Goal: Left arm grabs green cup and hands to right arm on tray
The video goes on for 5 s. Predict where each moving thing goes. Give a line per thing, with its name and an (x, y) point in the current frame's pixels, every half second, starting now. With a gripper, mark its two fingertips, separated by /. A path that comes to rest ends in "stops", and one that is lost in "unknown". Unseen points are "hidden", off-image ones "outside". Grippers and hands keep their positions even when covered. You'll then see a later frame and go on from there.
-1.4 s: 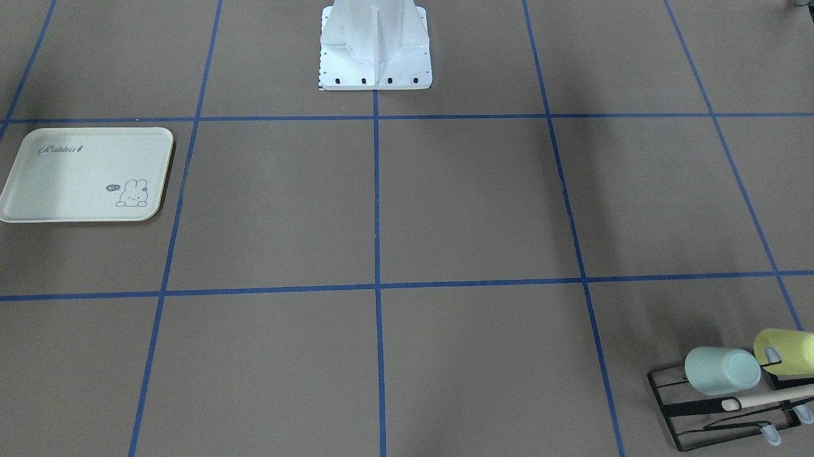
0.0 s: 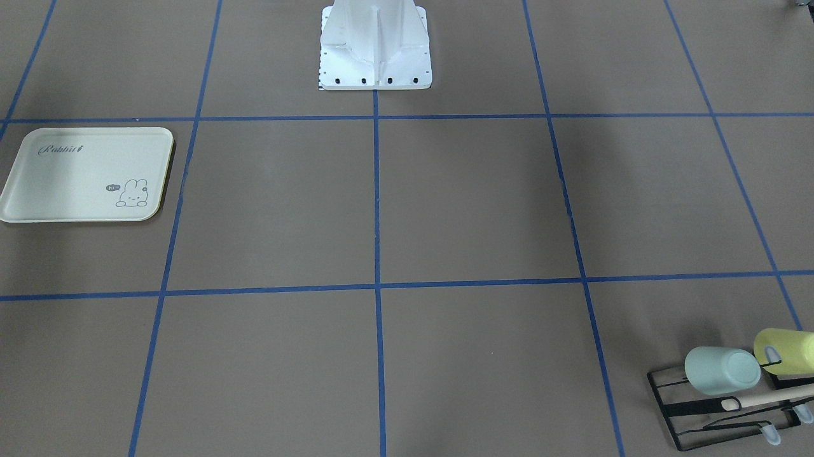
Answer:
robot's left gripper: outside outside outside/(765, 294) (775, 338)/(718, 333) (767, 360)/(709, 359) (758, 360)/(701, 360) (758, 359)/(701, 359) (758, 359)/(701, 359) (754, 361)/(701, 361) (767, 369)/(711, 370) (769, 372)/(712, 372)
robot's right gripper: outside outside outside (2, 259)/outside (8, 259)/outside stops

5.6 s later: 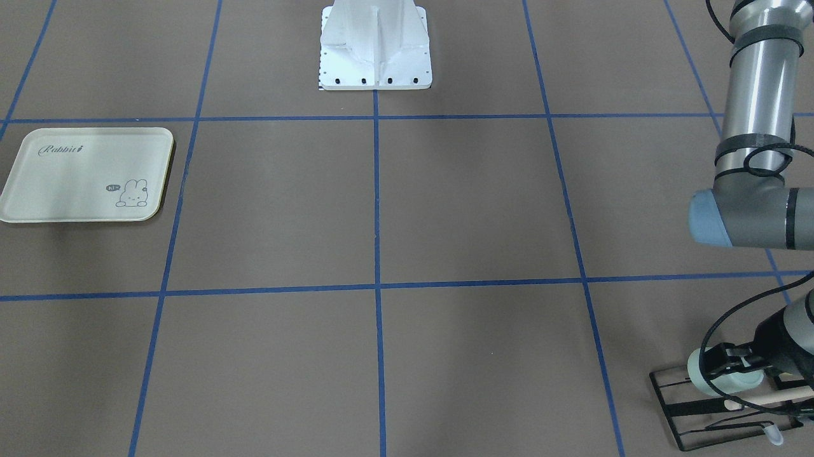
pale green cup: (725, 371) (725, 371) (724, 370) (723, 368) (731, 371) (742, 374) (748, 359) (753, 340) (728, 321) (701, 301) (670, 277)
robot's left gripper: (765, 372)/(709, 373) (766, 371)/(710, 372) (762, 371)/(707, 371) (755, 371)/(708, 371) (765, 374)/(722, 374) (776, 376)/(732, 376) (786, 370)/(742, 368) (790, 344)/(749, 341) (772, 321)/(736, 318) (744, 300)/(715, 300) (693, 273)/(676, 273)
robot's right gripper: (10, 259)/outside (9, 259)/outside (9, 260)/outside (9, 260)/outside (9, 260)/outside (9, 260)/outside (9, 260)/outside (10, 260)/outside (26, 255)/outside (52, 244)/(6, 257) (72, 219)/(34, 233)

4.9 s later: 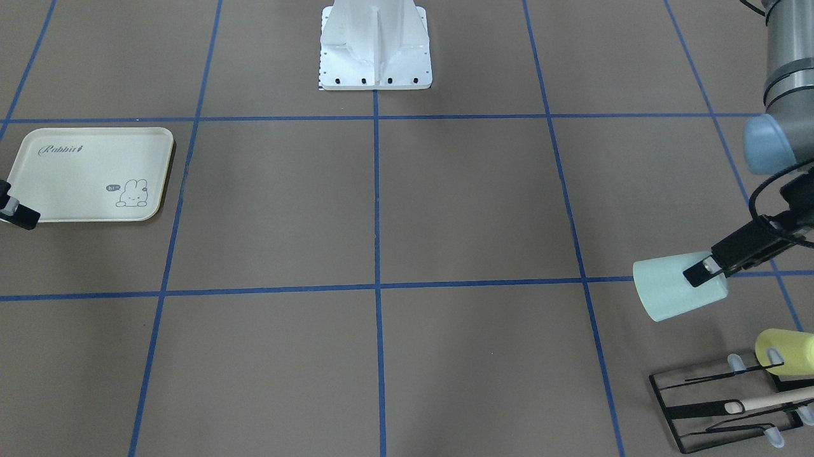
pale green cup: (679, 286) (636, 246) (593, 207) (554, 176) (512, 138) (468, 88) (426, 49) (391, 18) (383, 18) (376, 18) (375, 17)
robot's left gripper: (705, 281)/(686, 281) (645, 236)/(635, 233) (602, 192)/(595, 185) (575, 180)/(567, 173) (529, 142)/(521, 133) (481, 87)/(474, 74) (441, 38)/(435, 21) (410, 27)/(402, 13) (401, 27)/(394, 13) stops
robot's right gripper: (68, 227)/(30, 240) (85, 180)/(51, 197) (82, 157)/(52, 176) (87, 151)/(66, 177) (126, 115)/(111, 153) (179, 67)/(171, 114) (223, 23)/(225, 76) outside/(282, 40) outside/(323, 26) outside/(335, 22) outside/(347, 23)

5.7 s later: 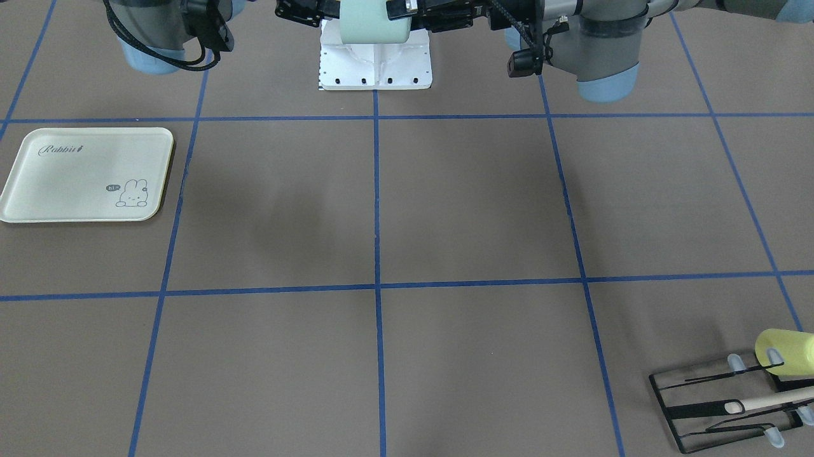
pale green cup: (374, 16) (373, 15) (371, 14) (371, 14) (369, 15) (350, 37) (305, 92) (261, 147) (180, 198) (75, 228) (19, 226)
robot's left gripper: (399, 28)/(390, 16) (397, 27)/(388, 14) (397, 26)/(387, 13) (396, 26)/(387, 13) (401, 25)/(389, 3) (405, 26)/outside (415, 50)/(400, 23) (459, 116)/(436, 91) (568, 173)/(542, 155) (706, 199)/(665, 186) outside/(769, 184)
robot's right gripper: outside/(359, 24) outside/(359, 23) outside/(362, 24) (364, 3)/(365, 20) (362, 11)/(362, 13) (355, 18)/(355, 20) (326, 74)/(325, 75) (285, 141)/(284, 141) (216, 193)/(215, 193) (110, 225)/(108, 226) (41, 226)/(39, 227)

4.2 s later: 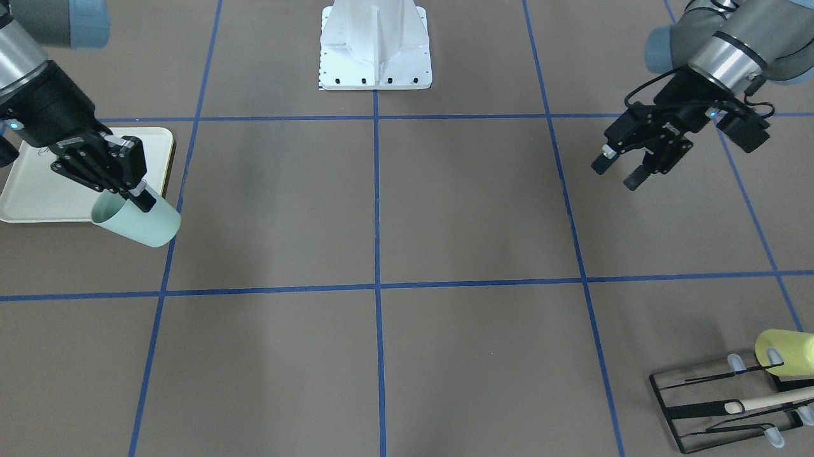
pale green cup: (137, 218) (27, 235) (20, 218) (22, 198) (28, 180) (51, 170) (73, 161) stops
robot's left gripper: (626, 188)/(595, 172) (763, 202)/(713, 191) outside/(803, 169) outside stops
robot's right gripper: (173, 211)/(171, 211) (72, 229)/(71, 229) (30, 222)/(28, 222) (30, 199)/(28, 199) (83, 178)/(81, 178) (117, 171)/(115, 171) (130, 167)/(129, 167) (120, 166)/(119, 167) (122, 170)/(118, 170) (137, 169)/(102, 171) (79, 171)/(28, 178)

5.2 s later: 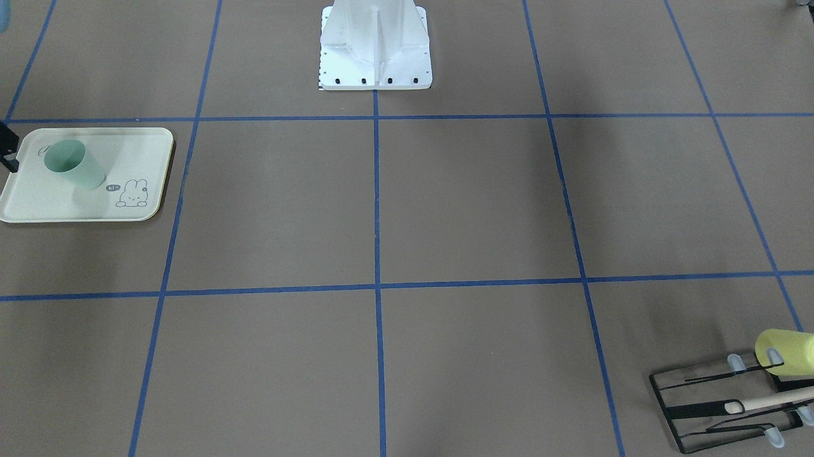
robot's right gripper: (50, 176)/outside outside outside outside outside outside outside outside outside outside outside

